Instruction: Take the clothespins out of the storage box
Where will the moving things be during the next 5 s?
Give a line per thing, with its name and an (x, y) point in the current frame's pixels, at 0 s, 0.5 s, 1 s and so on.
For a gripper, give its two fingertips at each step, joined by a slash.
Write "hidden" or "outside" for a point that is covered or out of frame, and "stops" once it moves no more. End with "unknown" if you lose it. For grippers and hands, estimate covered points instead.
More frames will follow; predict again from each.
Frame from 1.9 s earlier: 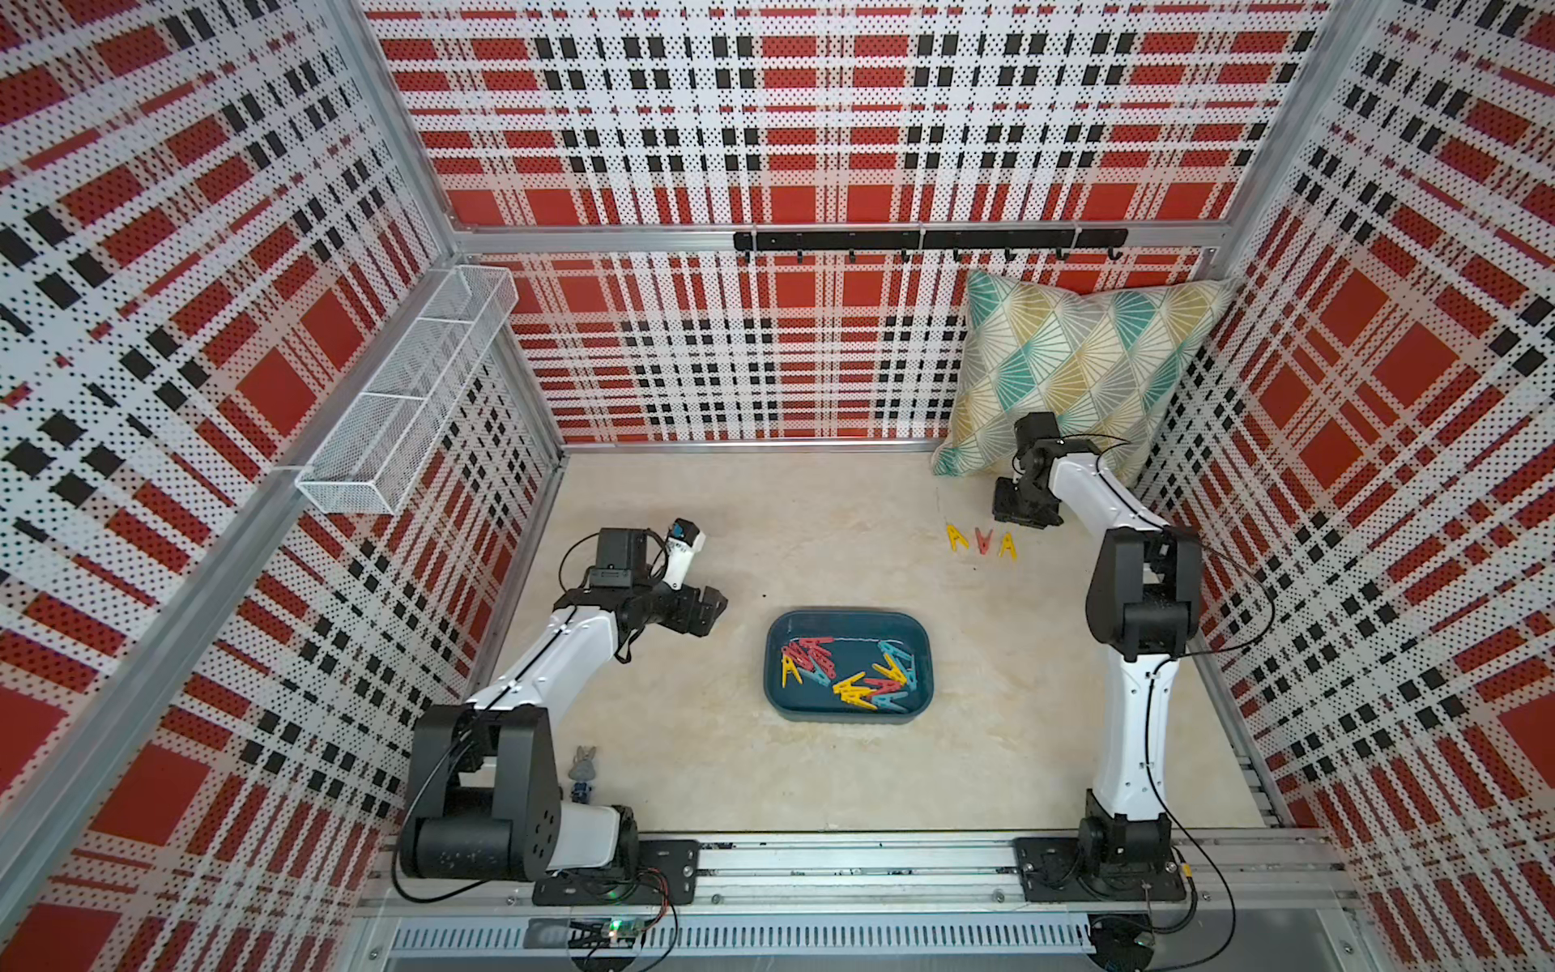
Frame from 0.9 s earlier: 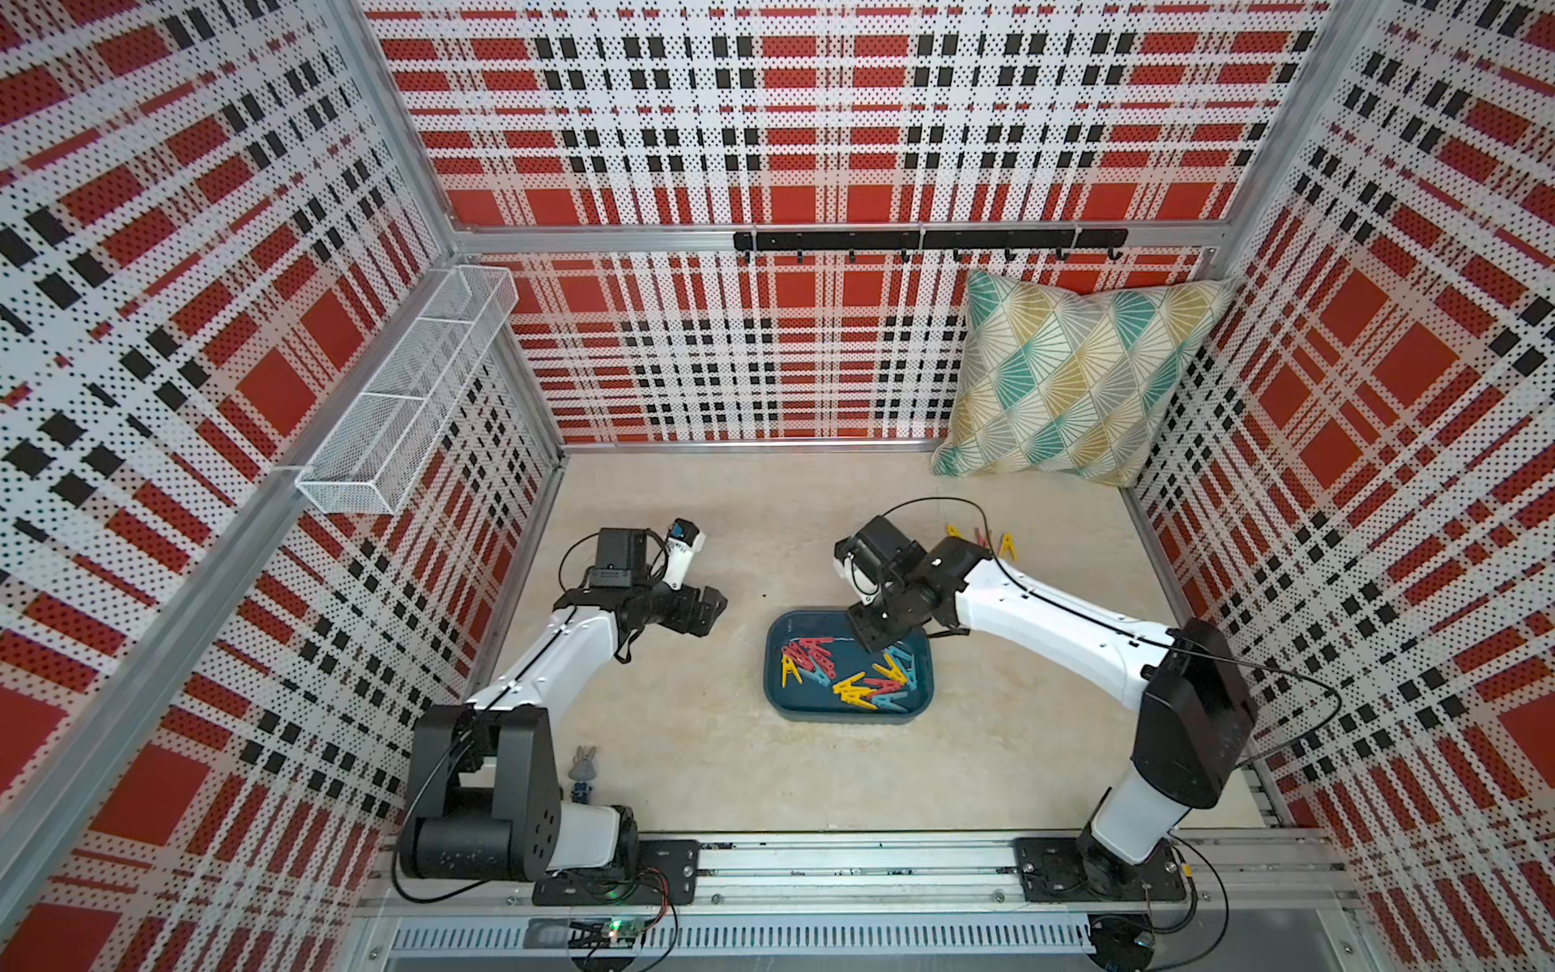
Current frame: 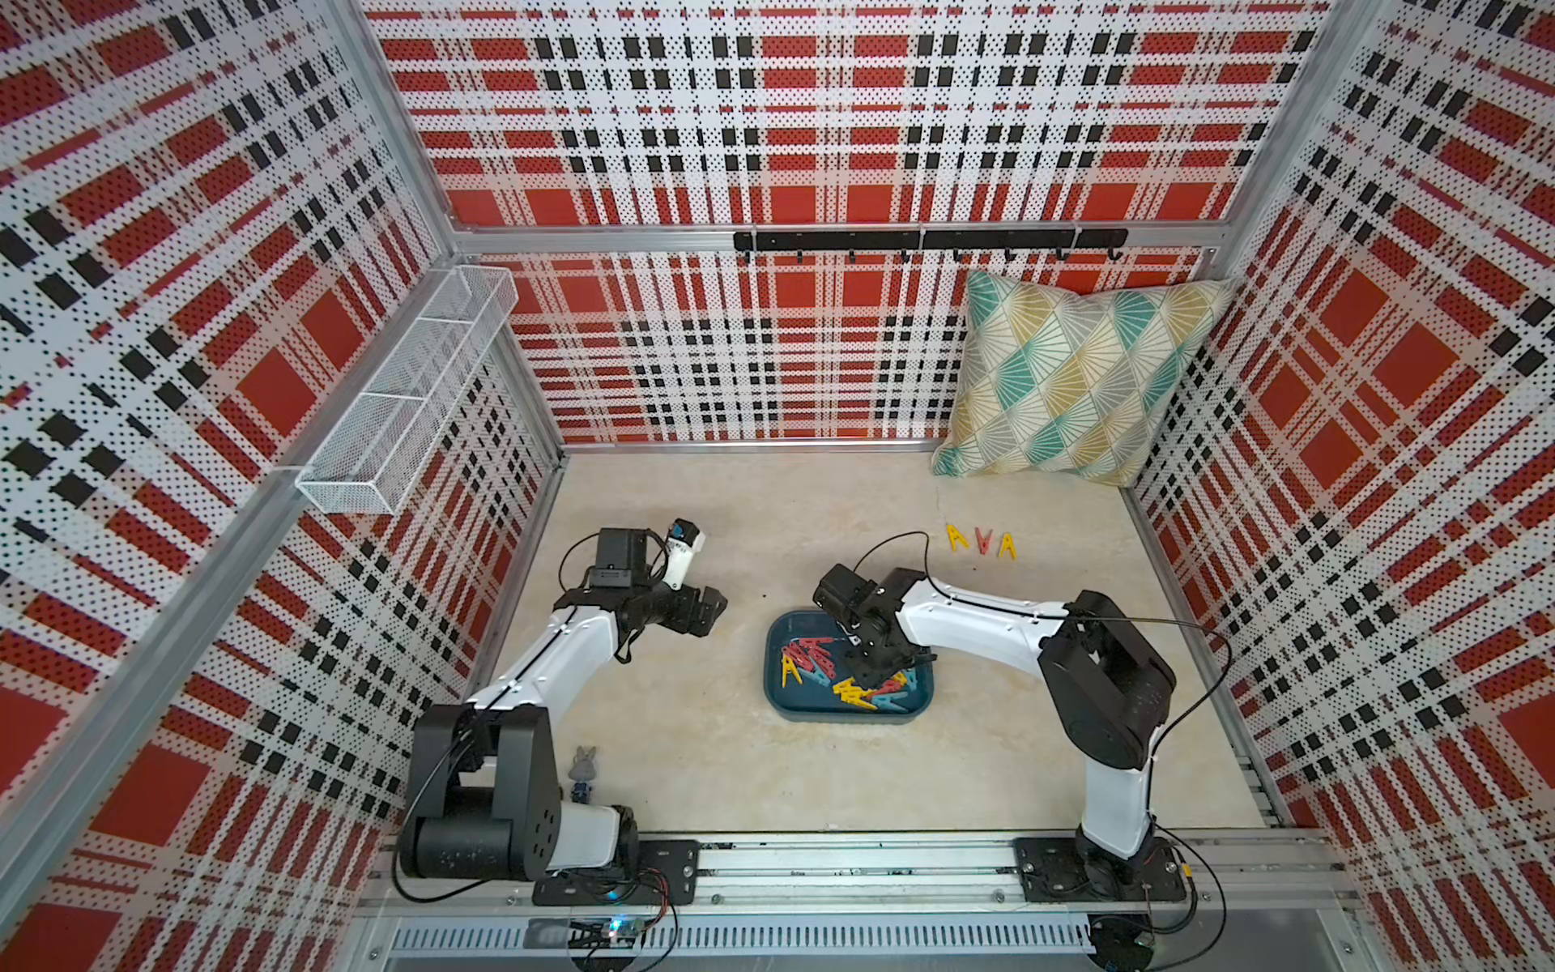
yellow clothespin: (892, 671) (890, 673) (889, 676) (882, 673) (877, 661) (952, 614) (1016, 572) (1040, 548) stops
robot's right gripper: (869, 675)/(883, 665) (872, 672)/(887, 662) (871, 667)/(877, 663) (863, 657)/(865, 655) (860, 640)/(863, 639) (918, 584)/(921, 583) (1022, 551)/(1025, 552) (1035, 532)/(1037, 532) (1029, 526)/(1031, 526) (1023, 530)/(1035, 531) (1023, 504)/(1042, 507)

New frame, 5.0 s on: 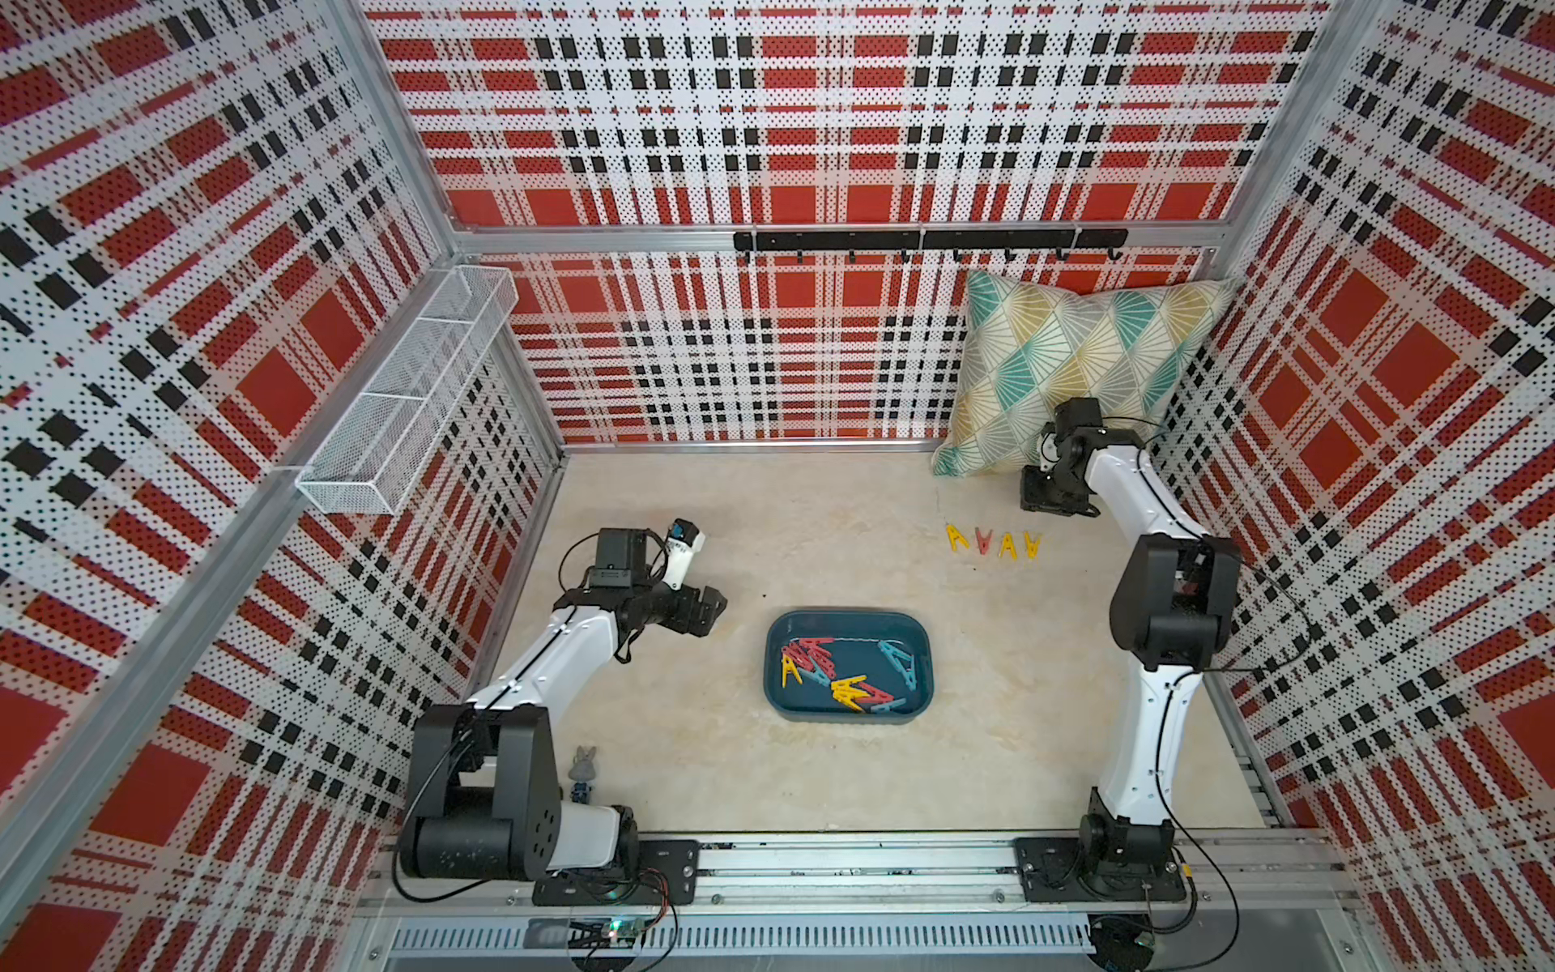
teal clothespin: (906, 668) (906, 668) (906, 668) (906, 668) (906, 668) (904, 671) (888, 675) (877, 674) stops
robot's right gripper: (1023, 504)/(1042, 507) (936, 548)/(958, 545) (869, 645)/(888, 633) (880, 659)/(899, 647) (886, 664)/(903, 653) (882, 666)/(893, 659) (869, 665)/(875, 662) (851, 658)/(861, 653) stops

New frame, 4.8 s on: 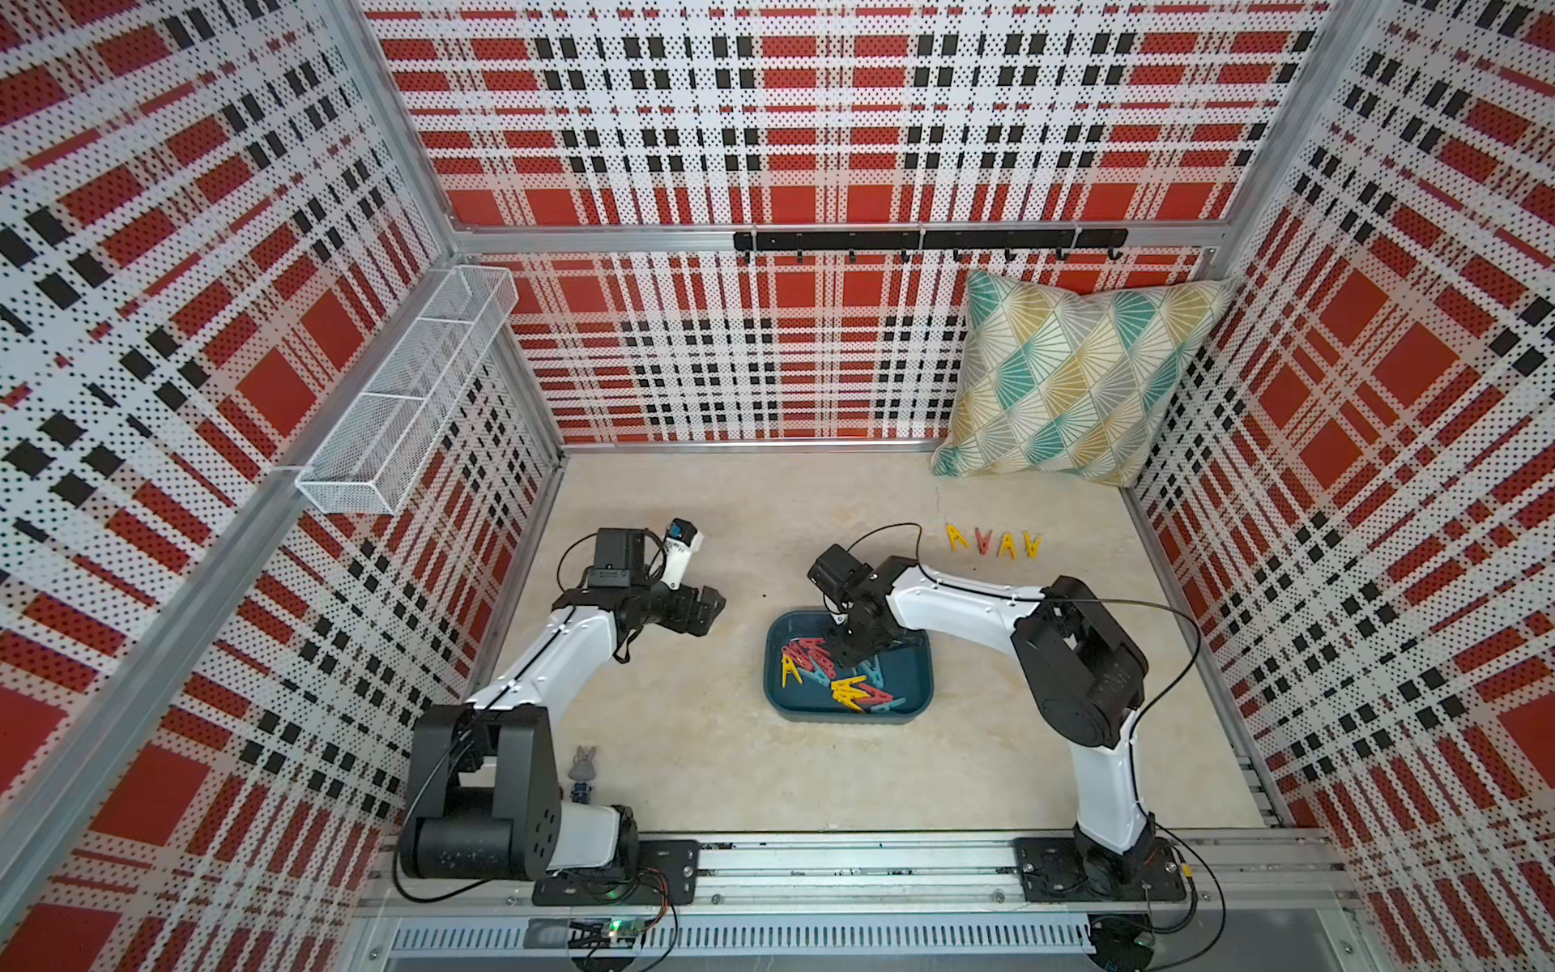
teal clothespin: (865, 663) (887, 633) (910, 604) (978, 579) (1057, 560) (1067, 547) (1062, 547) (1062, 547) hidden hidden (1062, 547)
robot's right gripper: (841, 657)/(855, 649) (842, 649)/(851, 644) (847, 613)/(857, 609) (981, 566)/(991, 567) (1060, 542)/(1070, 545) (1065, 536)/(1075, 538) (1060, 539)/(1072, 541) (1057, 531)/(1081, 536) (992, 494)/(1018, 496) (878, 628)/(898, 624) (868, 652)/(884, 650)

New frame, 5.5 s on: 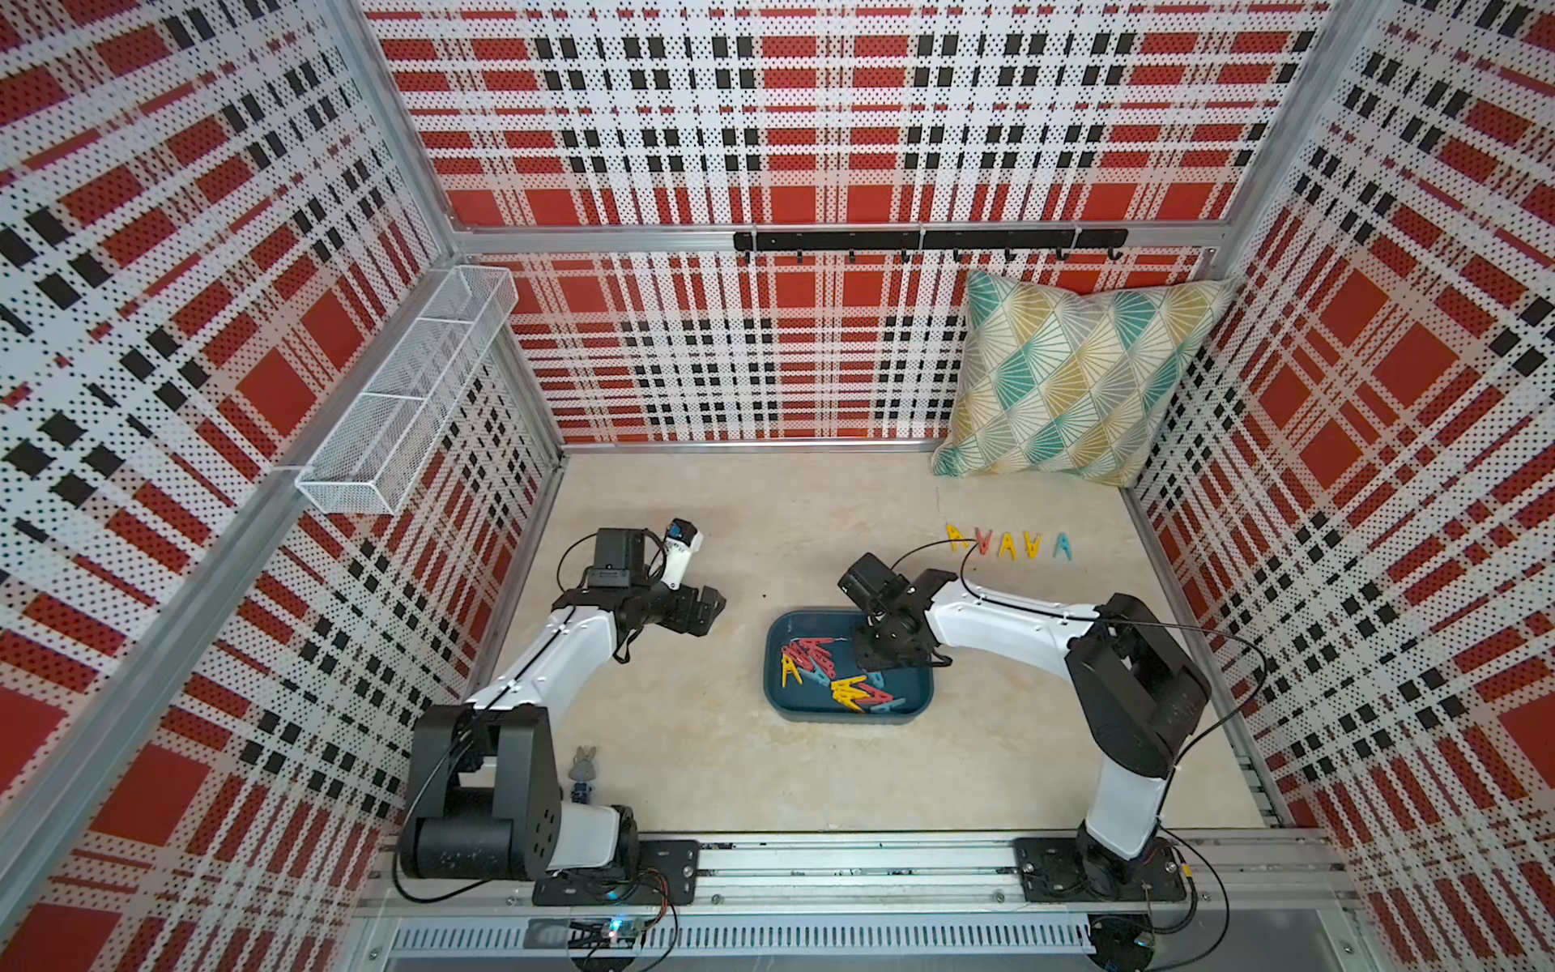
teal clothespin: (872, 671) (872, 671) (872, 670) (875, 648) (901, 609) (955, 592) (964, 587) (960, 581) (960, 581) (960, 581) hidden
robot's right gripper: (867, 659)/(881, 658) (869, 663)/(880, 662) (871, 660)/(876, 660) (866, 629)/(870, 629) (903, 584)/(907, 584) (962, 583)/(966, 584) (969, 575)/(973, 576) (964, 568)/(972, 570) (960, 561)/(979, 565) (910, 541)/(930, 540) (833, 646)/(847, 639)

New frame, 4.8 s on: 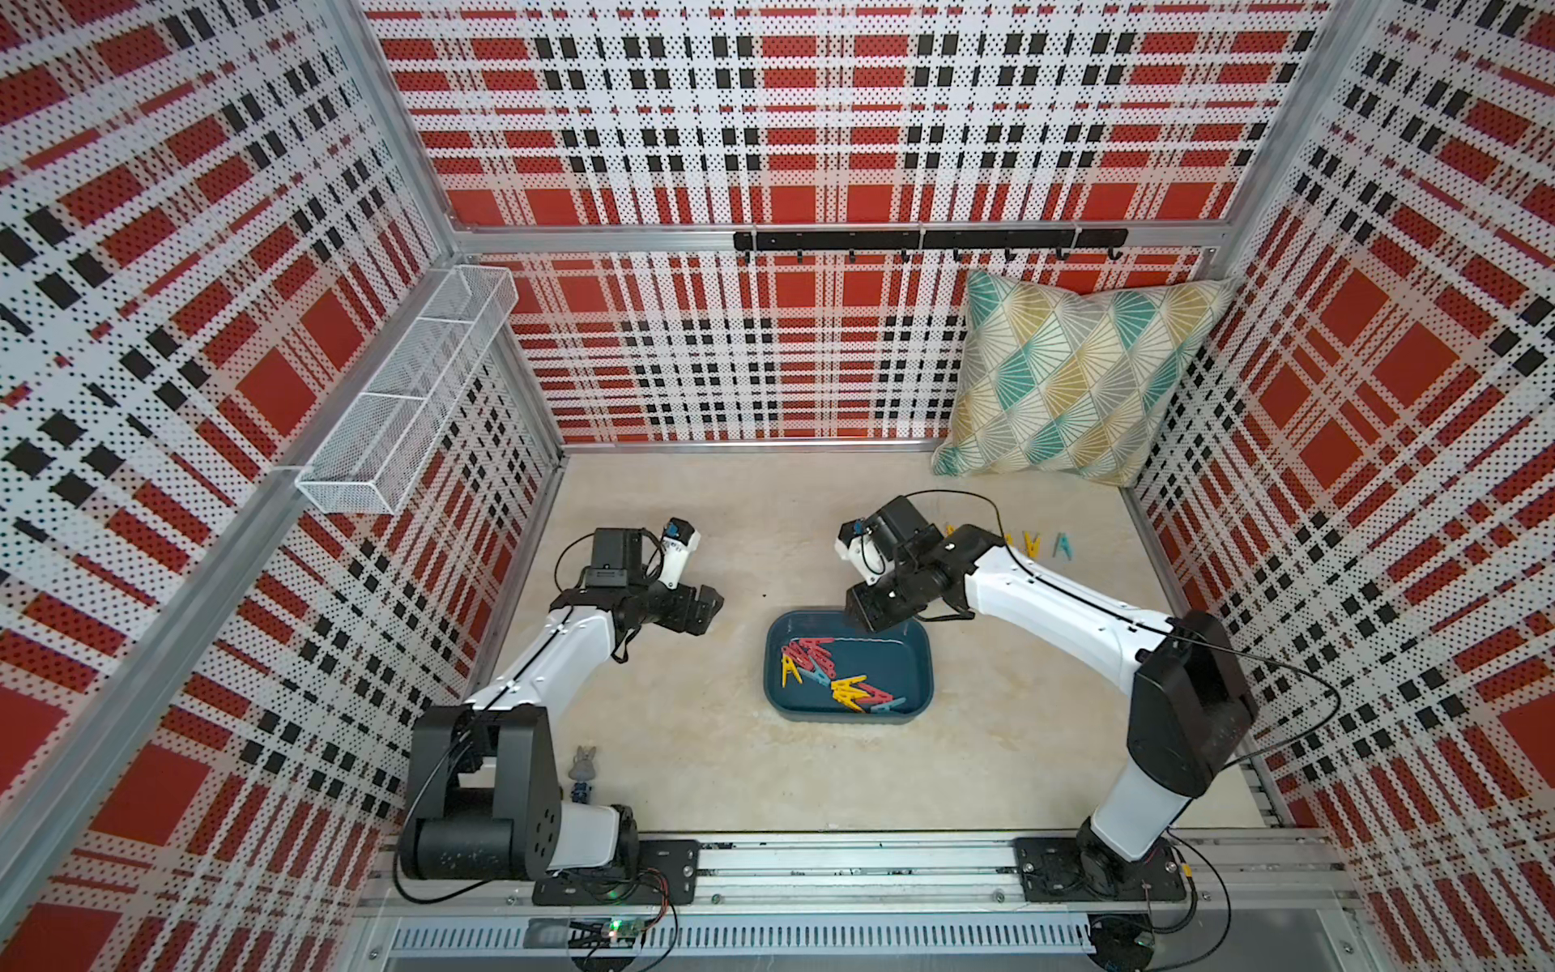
red clothespin: (819, 661) (819, 661) (819, 661) (819, 661) (819, 658) (819, 649) (829, 628) (886, 601) (976, 587) stops
robot's right gripper: (847, 621)/(863, 614) (820, 651)/(834, 645) (817, 661)/(831, 655) (818, 667)/(832, 661) (821, 664)/(828, 662) (825, 659)/(828, 658) (832, 642)/(834, 641) (880, 614)/(882, 614) (977, 593)/(979, 594) stops

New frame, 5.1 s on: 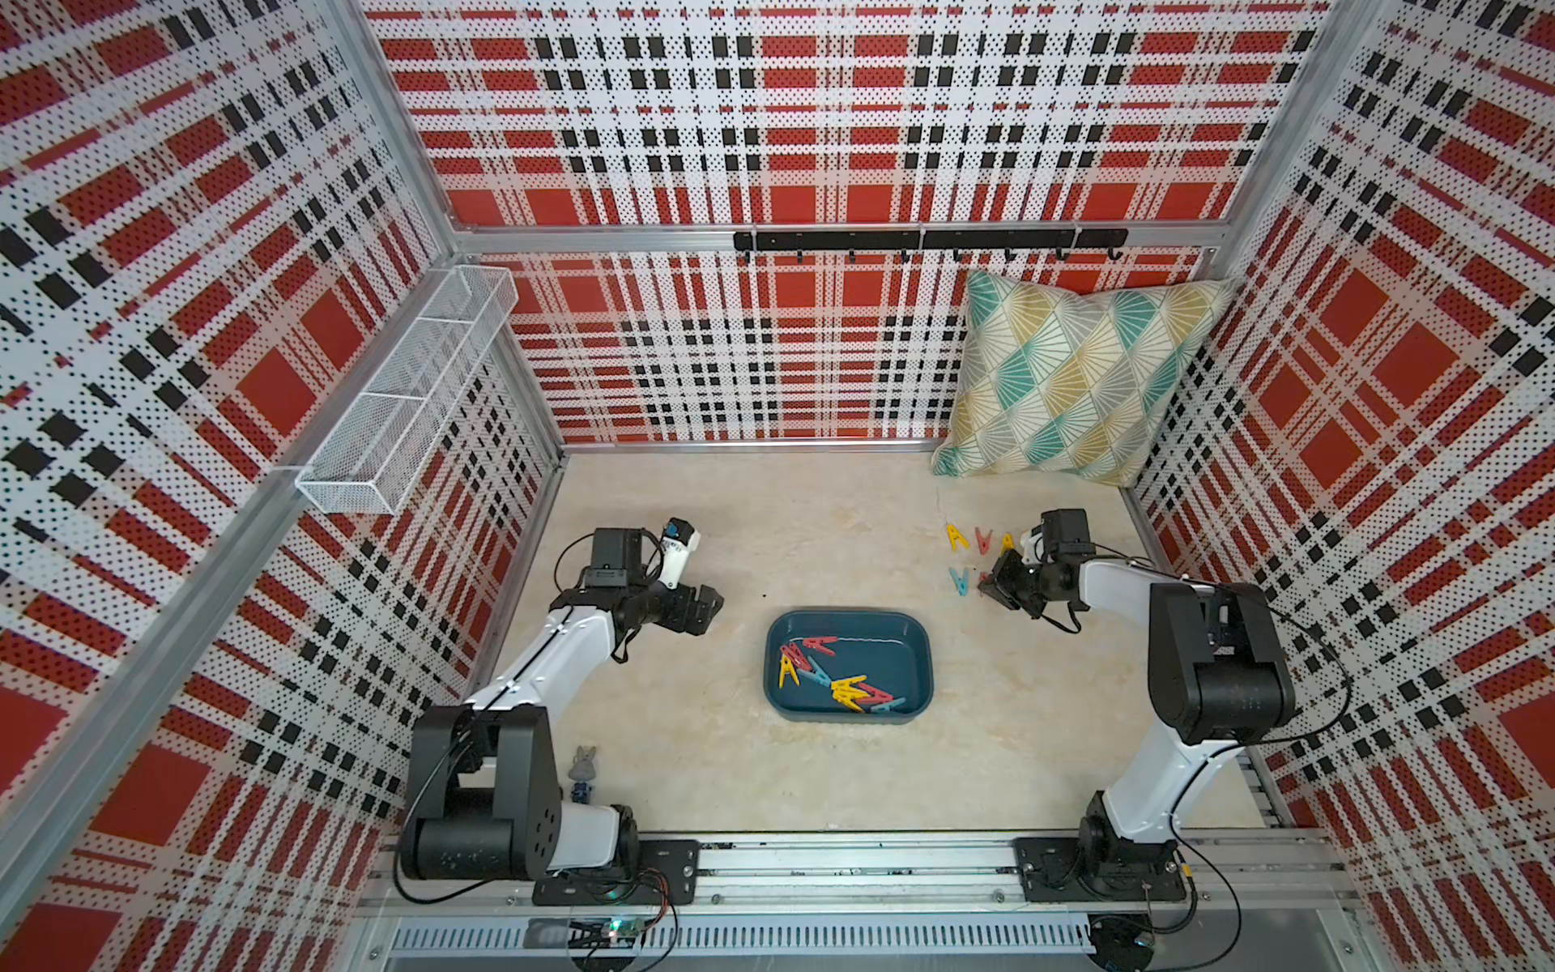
red clothespin: (816, 644) (816, 644) (816, 644) (816, 644) (816, 644) (816, 644) (816, 644) (816, 644) (815, 643) (815, 628) (821, 607)
robot's right gripper: (982, 587)/(983, 588) (979, 584)/(984, 589) (985, 564)/(997, 575) (908, 566)/(924, 567) (848, 615)/(863, 608) (822, 648)/(836, 638) (823, 656)/(835, 647) (823, 658)/(834, 651) (825, 659)/(831, 655) (826, 645)/(828, 643) (829, 623)/(832, 621)

